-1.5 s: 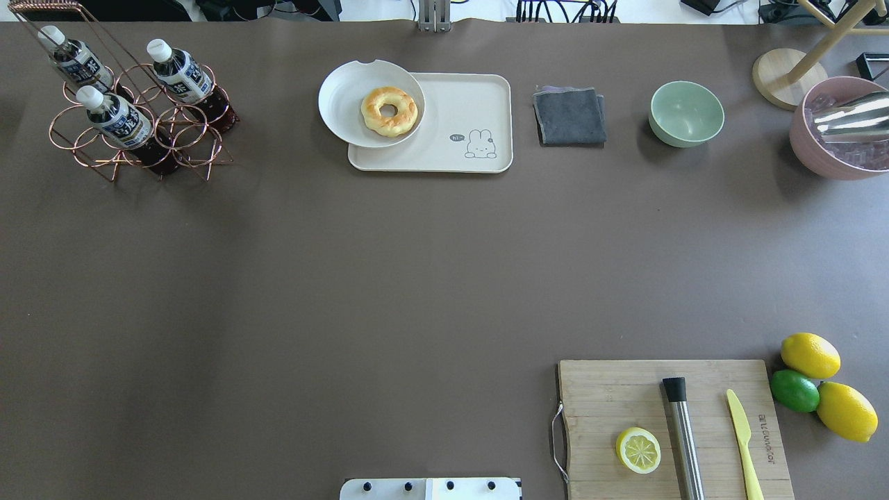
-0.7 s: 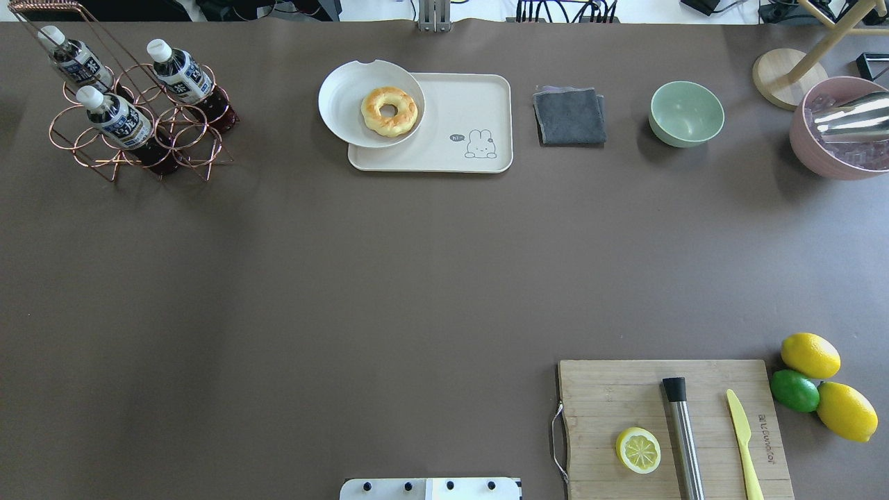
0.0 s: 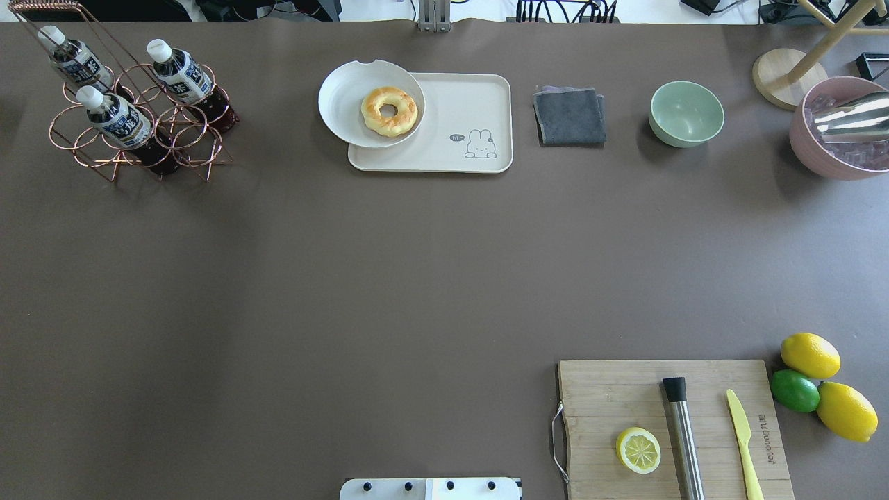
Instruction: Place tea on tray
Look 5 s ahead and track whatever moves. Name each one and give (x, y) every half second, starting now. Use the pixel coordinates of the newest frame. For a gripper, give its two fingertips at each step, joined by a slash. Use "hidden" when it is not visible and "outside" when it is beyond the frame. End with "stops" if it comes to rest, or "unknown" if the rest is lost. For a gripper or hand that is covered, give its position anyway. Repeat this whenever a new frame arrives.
robot's left gripper: outside outside outside outside outside outside outside/(37, 86) (45, 79)/(99, 85) (63, 75)/(111, 80) (78, 79)/(125, 84) (79, 85)/(125, 90)

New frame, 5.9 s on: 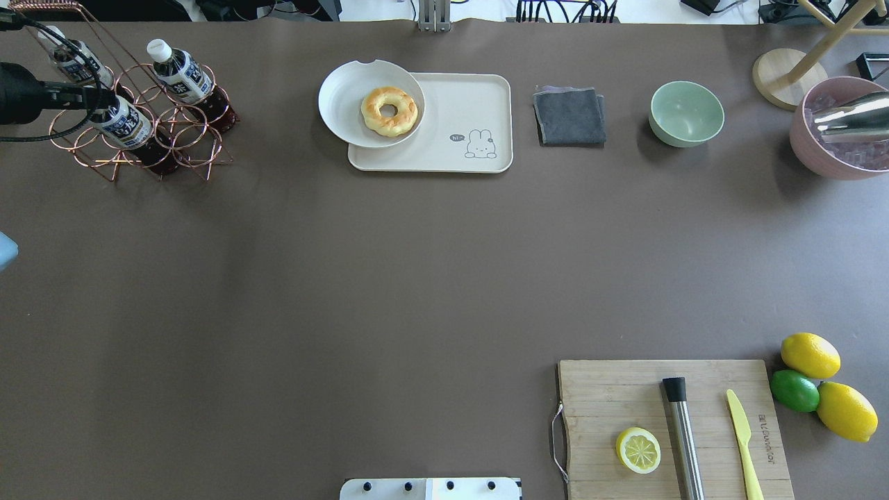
tea bottle with white cap: (131, 132) (126, 122) (114, 104) (90, 77) (116, 87) (253, 146) (369, 209) (418, 244) (427, 253) stops
robot's left gripper: (76, 92)/(115, 96) (89, 90)/(108, 92) (64, 56)/(84, 58) (23, 10)/(45, 11) (41, 15)/(65, 19) (217, 83)/(240, 89) (363, 170)/(385, 176) (411, 213)/(433, 220) (415, 216)/(436, 224) (411, 217)/(433, 225) (386, 191)/(447, 212)

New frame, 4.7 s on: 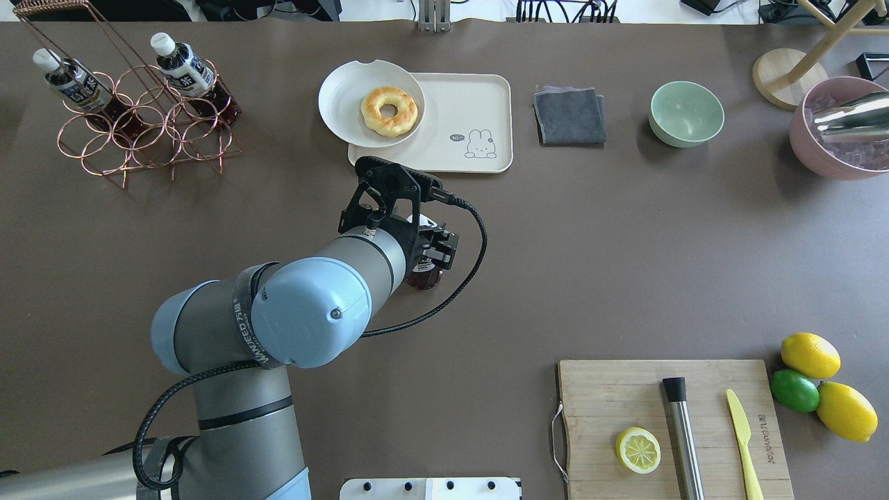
tea bottle with white cap: (422, 251) (421, 251) (420, 251) (420, 251) (420, 251) (420, 251) (420, 251) (420, 251) (420, 251) (419, 245) (424, 222)
robot's left gripper: (403, 212)/(438, 225) (371, 170)/(434, 190) (215, 121)/(279, 133) (0, 153)/(67, 174) outside outside outside stops
robot's right gripper: outside outside outside (751, 123)/(804, 111) (528, 147)/(589, 148) (415, 195)/(483, 198) (379, 220)/(443, 223) (377, 221)/(436, 223) (387, 215)/(441, 215) (395, 216)/(435, 216) (408, 185)/(430, 186)

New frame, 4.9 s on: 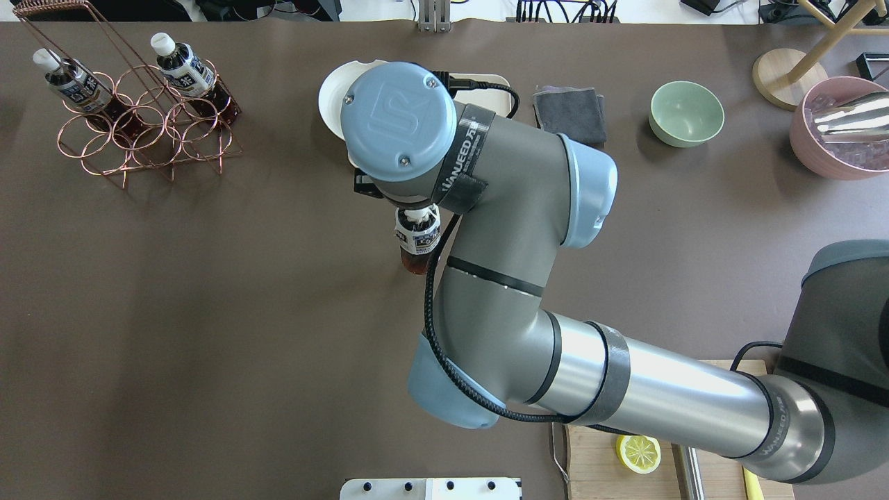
tea bottle with white cap: (418, 233) (460, 149) hidden (476, 76) (472, 83) stops
robot's right gripper: (405, 195)/(427, 195) (459, 85)/(481, 85) (472, 23)/(491, 23) (475, 26)/(494, 27) (470, 38)/(488, 39) (467, 39)/(486, 40) (455, 10)/(511, 17) (583, 39)/(644, 43) (785, 137)/(848, 132) (864, 173)/outside outside

